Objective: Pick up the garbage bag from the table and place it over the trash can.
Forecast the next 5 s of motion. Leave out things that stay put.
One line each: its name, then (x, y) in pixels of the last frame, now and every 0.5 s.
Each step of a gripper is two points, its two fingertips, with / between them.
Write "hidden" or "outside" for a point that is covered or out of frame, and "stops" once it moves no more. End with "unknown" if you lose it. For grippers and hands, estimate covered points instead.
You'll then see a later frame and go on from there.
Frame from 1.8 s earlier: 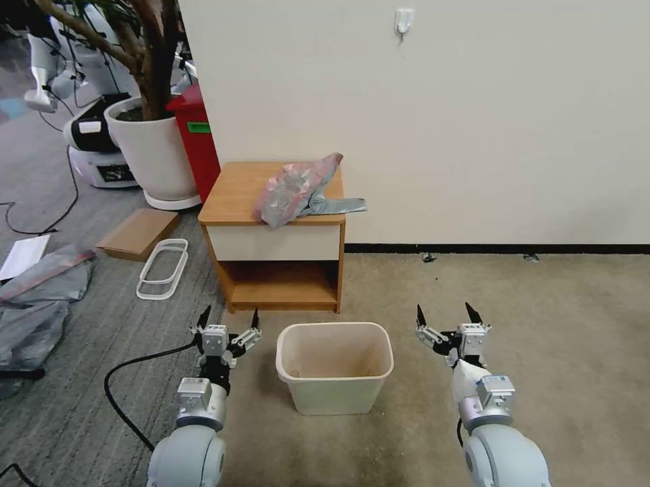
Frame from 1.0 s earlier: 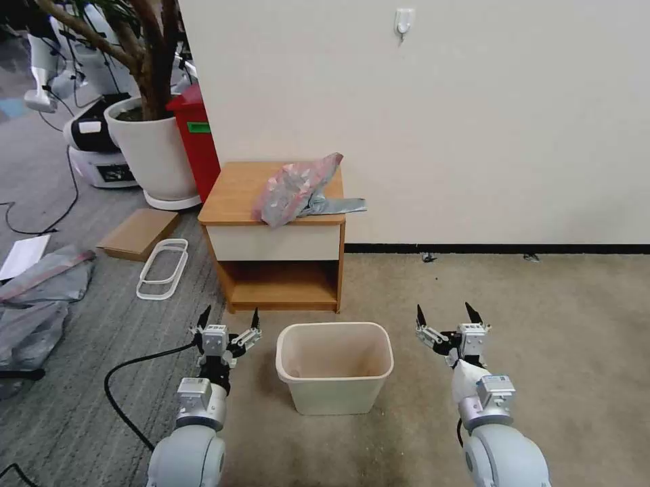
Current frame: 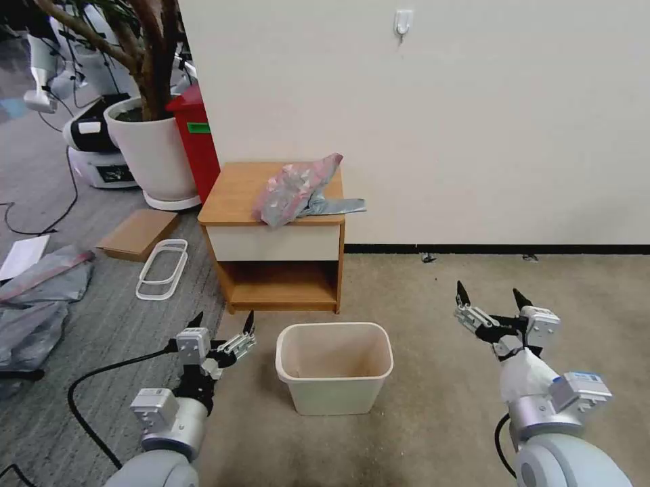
gray garbage bag with pink rim: (303, 192) (303, 192) (303, 192) (303, 192) (303, 192) (304, 192) (305, 193) (307, 194) (292, 265) (277, 336) (271, 363)
robot's left gripper: (203, 316)/(252, 314) (200, 316)/(248, 315) (193, 320)/(242, 318) (184, 320)/(232, 317) (178, 322)/(227, 318) (173, 324)/(223, 320) (173, 326)/(222, 321) (172, 328)/(221, 323) (175, 323)/(224, 319) (176, 322)/(225, 317) (180, 321)/(229, 317)
robot's right gripper: (514, 294)/(459, 286) (489, 273)/(443, 263) (396, 255)/(380, 224) (366, 230)/(356, 197) (355, 222)/(344, 191) (355, 212)/(347, 194) (353, 203)/(353, 202) (360, 206)/(360, 206) (357, 261)/(356, 261) (330, 344)/(330, 344) (333, 342)/(332, 340)

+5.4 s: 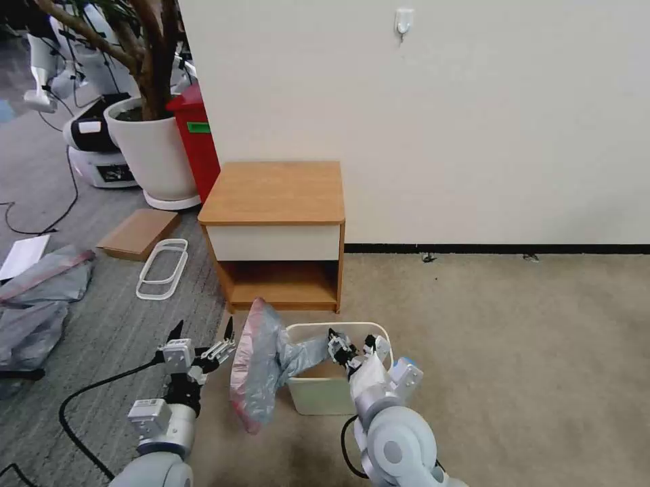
gray garbage bag with pink rim: (271, 362) (292, 351) (296, 346) (296, 346) (296, 345) (297, 345) (301, 345) (303, 347) (305, 350) stops
robot's left gripper: (184, 324)/(232, 320) (191, 324)/(238, 321) (206, 310)/(253, 312) (250, 344)/(291, 345) (249, 353)/(289, 352) (256, 350)/(287, 348) (260, 353)/(289, 351) (264, 349)/(291, 347) (269, 350)/(294, 349) (278, 356)/(292, 355) (280, 359)/(289, 358)
robot's right gripper: (346, 341)/(331, 331) (371, 330)/(338, 313) (394, 310)/(360, 292) (410, 310)/(376, 290) (414, 313)/(382, 293) (413, 315)/(383, 296) (413, 317)/(385, 299) (415, 317)/(388, 300) (414, 319)/(389, 303) (415, 320)/(390, 304) (416, 320)/(394, 306)

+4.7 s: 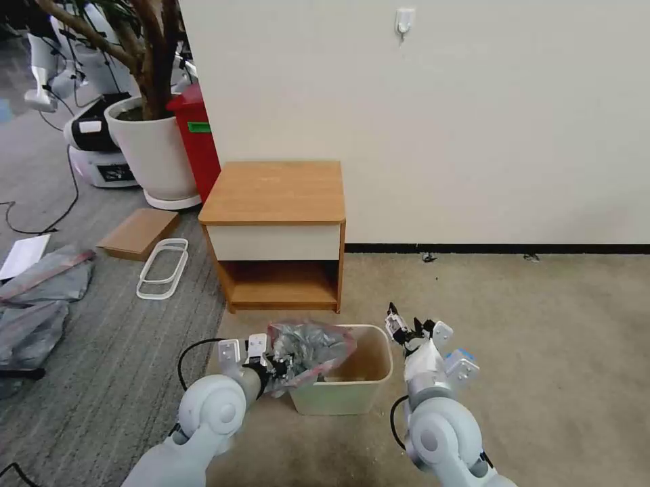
gray garbage bag with pink rim: (307, 356) (300, 353) (291, 346) (287, 344) (286, 343) (289, 346) (290, 349) (295, 350) (299, 350) (303, 350) (305, 347)
beige plastic trash can: (333, 369) (329, 365) (322, 358) (319, 352) (317, 351) (319, 353) (321, 356) (322, 358) (324, 365) (326, 371) (323, 367)
robot's left gripper: (277, 359)/(293, 357) (282, 358)/(284, 358) (273, 344)/(274, 344) (272, 338)/(273, 338) (273, 337)/(274, 337) (276, 338)/(277, 338) (276, 341)/(277, 341) (277, 342)/(278, 342) (275, 347)/(276, 347) (276, 353)/(277, 353) (278, 356)/(279, 356)
robot's right gripper: (416, 321)/(392, 305) (416, 319)/(394, 305) (405, 300)/(371, 286) (352, 343)/(318, 334) (346, 341)/(312, 333) (349, 343)/(316, 339) (340, 344)/(318, 341) (324, 344)/(322, 344) (317, 332)/(316, 332) (323, 304)/(323, 304) (349, 310)/(349, 310)

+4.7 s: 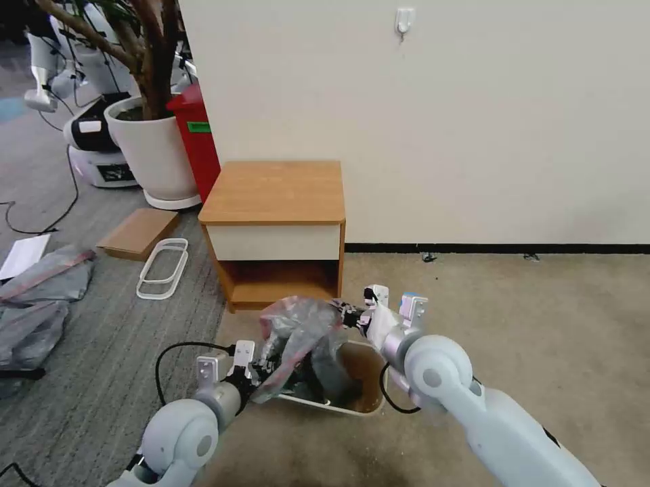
gray garbage bag with pink rim: (305, 350) (305, 346) (305, 341) (305, 336) (303, 328) (298, 324) (295, 318) (291, 311) (288, 305) stops
beige plastic trash can: (327, 373) (320, 363) (313, 352) (305, 341) (297, 334) (292, 331) (289, 324) (286, 317) (283, 309) stops
robot's left gripper: (276, 355)/(278, 356) (276, 351)/(278, 351) (265, 333)/(266, 333) (258, 326)/(259, 326) (250, 315)/(251, 315) (246, 309)/(247, 309) (251, 309)/(252, 309) (244, 308)/(245, 308) (238, 305)/(239, 305) (240, 304)/(242, 304) (244, 305)/(245, 305)
robot's right gripper: (334, 302)/(334, 302) (356, 312)/(356, 312) (368, 313)/(368, 313) (372, 317)/(372, 317) (374, 324)/(374, 324) (366, 334)/(366, 334) (375, 333)/(360, 335) (391, 320)/(355, 332) (402, 298)/(364, 298) (351, 317)/(325, 296) (339, 319)/(317, 298)

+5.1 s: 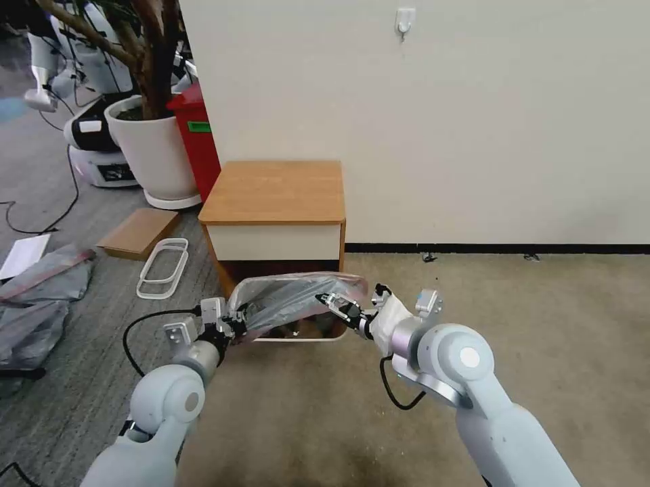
beige plastic trash can: (287, 308) (291, 309) (294, 310) (291, 306) (287, 300) (286, 295) (285, 296) stops
robot's right gripper: (340, 318)/(318, 297) (336, 311)/(319, 293) (329, 297)/(325, 293) (327, 291)/(327, 291) (337, 295)/(337, 295) (337, 307)/(337, 307) (339, 310)/(339, 310) (337, 310)/(337, 310) (344, 313)/(344, 313) (355, 313)/(341, 306) (370, 309)/(341, 295)

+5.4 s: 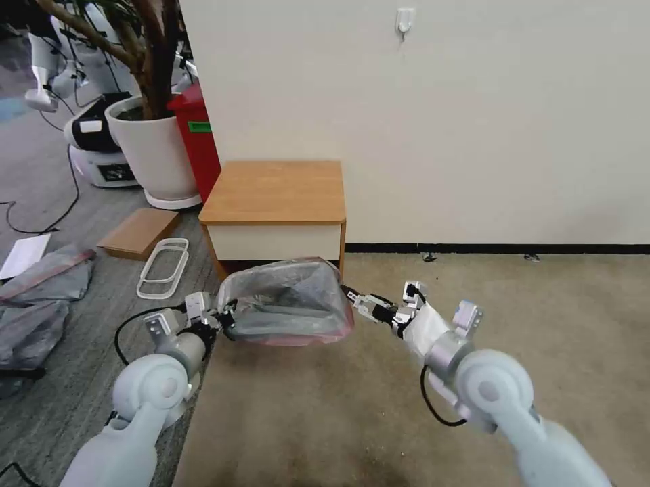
gray garbage bag with pink rim: (285, 303) (287, 305) (289, 306) (290, 306) (293, 307) (298, 309) (303, 311) (307, 318) (312, 330) (311, 326) (302, 316)
beige plastic trash can: (282, 301) (283, 302) (285, 303) (286, 303) (290, 305) (296, 308) (303, 310) (307, 318) (312, 331) (311, 327) (302, 317)
robot's left gripper: (235, 302)/(236, 301) (236, 302)/(237, 302) (236, 302)/(237, 301) (237, 301)/(238, 301) (245, 306)/(246, 306) (255, 307)/(256, 306) (264, 313)/(265, 312) (266, 320)/(268, 319) (268, 322)/(270, 321) (267, 320)/(268, 319) (252, 317)/(253, 317)
robot's right gripper: (371, 296)/(343, 288) (366, 295)/(341, 291) (357, 294)/(344, 292) (352, 295)/(351, 295) (355, 301)/(353, 301) (354, 308)/(353, 307) (354, 314)/(352, 314) (355, 318)/(354, 318) (360, 324)/(358, 324) (368, 325)/(366, 326) (379, 313)/(371, 315)

